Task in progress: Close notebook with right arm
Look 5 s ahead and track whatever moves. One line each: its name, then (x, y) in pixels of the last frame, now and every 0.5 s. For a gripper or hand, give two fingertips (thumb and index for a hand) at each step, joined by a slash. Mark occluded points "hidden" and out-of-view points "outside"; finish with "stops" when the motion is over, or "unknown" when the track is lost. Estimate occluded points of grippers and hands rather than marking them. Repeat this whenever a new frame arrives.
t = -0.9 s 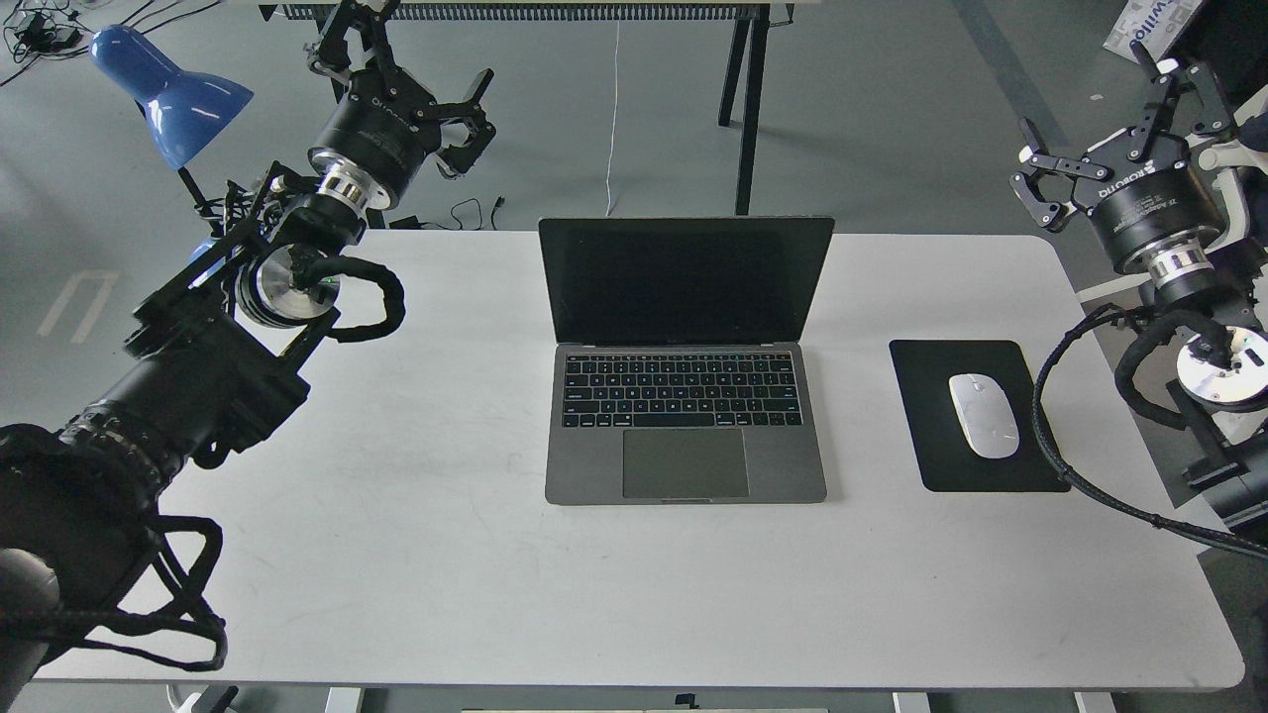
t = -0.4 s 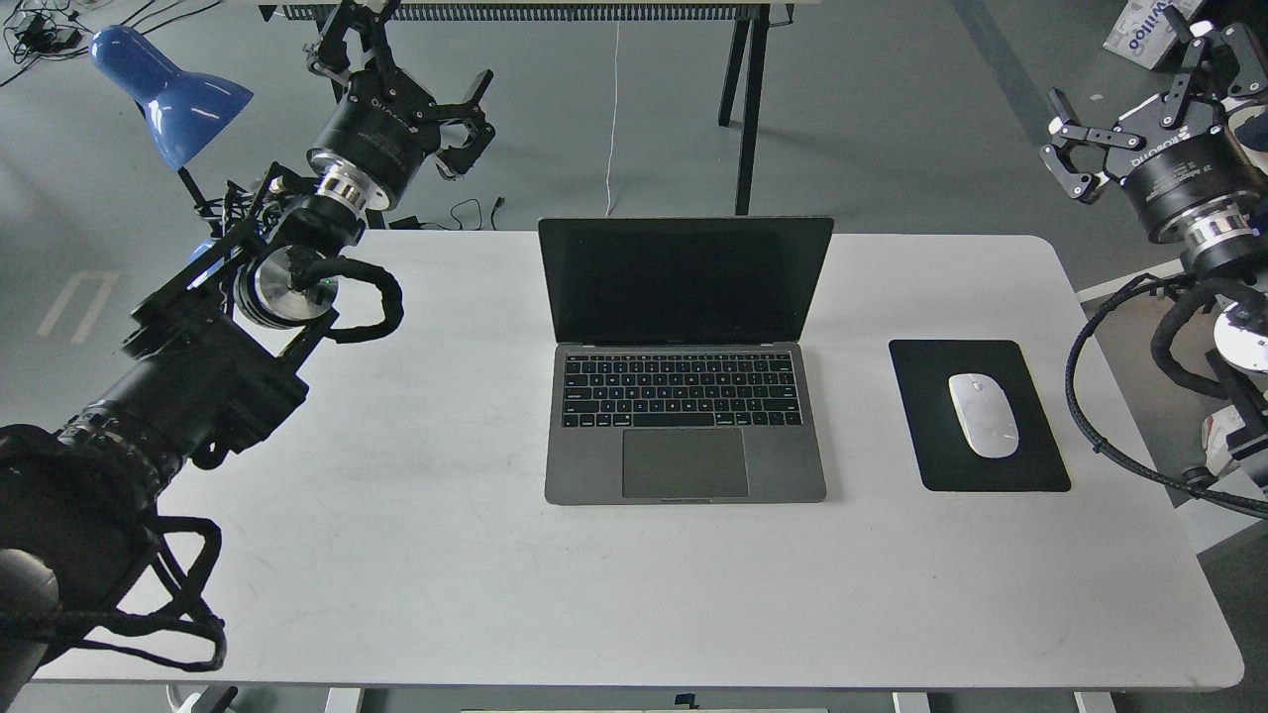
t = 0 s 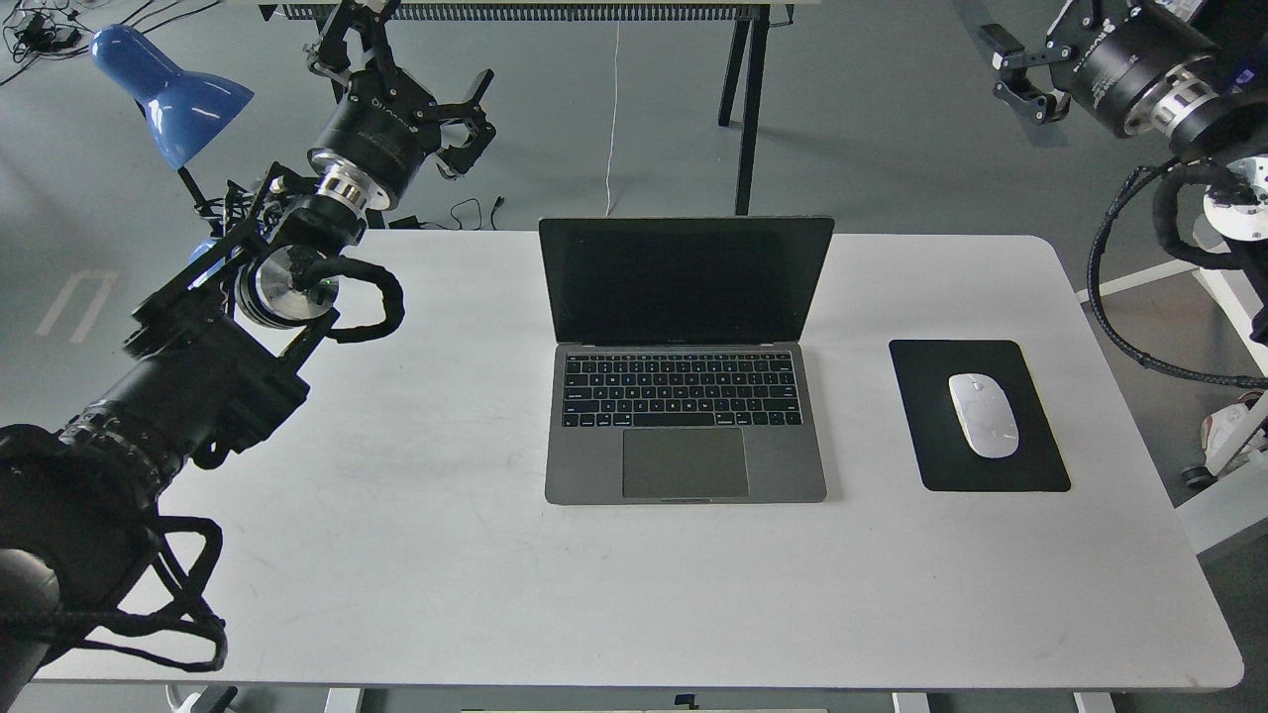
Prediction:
grey laptop: (685, 358) (685, 358) (685, 358) (683, 367) (678, 383) (674, 401) (676, 395) stops
person's hand: outside outside outside outside outside outside outside outside outside (1266, 166)/(1262, 178) (1225, 148)/(1212, 160)
robot's right gripper: outside/(951, 25) (762, 47)/(752, 140) (785, 82)/(775, 171) (776, 127)/(772, 212) (757, 191)/(759, 273) (761, 243)/(766, 322) (781, 270)/(784, 347) (786, 322)/(789, 396) (778, 356)/(782, 430) (771, 374)/(778, 446) (841, 249)/(828, 331)

